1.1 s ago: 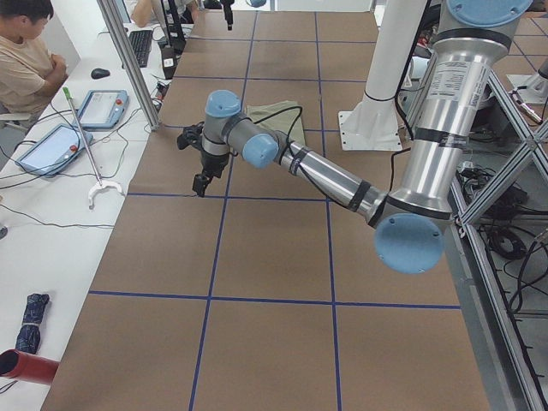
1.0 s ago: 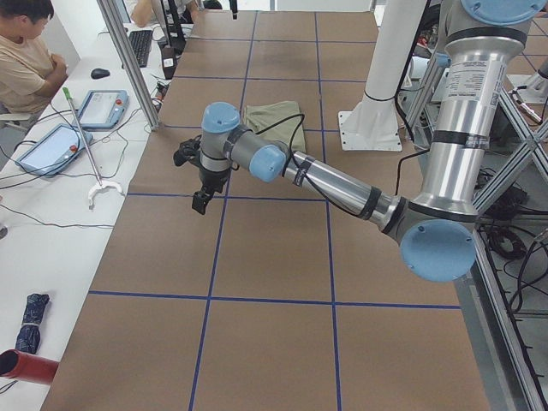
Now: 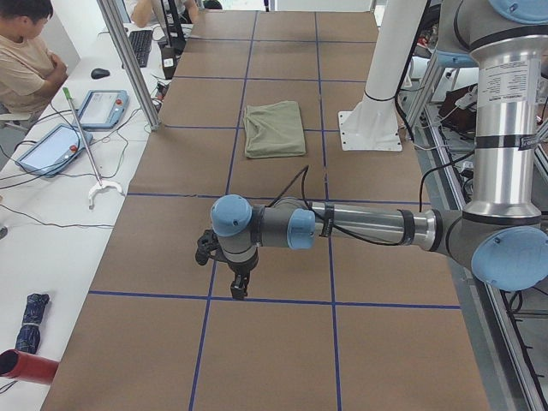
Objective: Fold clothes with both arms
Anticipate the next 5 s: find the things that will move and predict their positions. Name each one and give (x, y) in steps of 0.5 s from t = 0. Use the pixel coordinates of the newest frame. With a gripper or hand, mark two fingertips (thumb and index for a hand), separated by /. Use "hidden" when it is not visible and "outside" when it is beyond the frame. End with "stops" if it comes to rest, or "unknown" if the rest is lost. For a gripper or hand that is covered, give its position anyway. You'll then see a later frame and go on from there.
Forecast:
person's hand: (55, 58)/(51, 54) (55, 58)/(51, 54) (55, 58)/(50, 53) (54, 57)/(49, 52) (55, 60)/(52, 55) (59, 66)/(59, 63) (62, 73)/(66, 70) (63, 76)/(68, 73) (63, 76)/(69, 74) (65, 80)/(71, 78) (67, 83)/(73, 82)
robot's left gripper: (247, 297)/(255, 267) (248, 302)/(256, 271) (247, 302)/(251, 270) (241, 300)/(246, 269) (239, 293)/(244, 263) stops

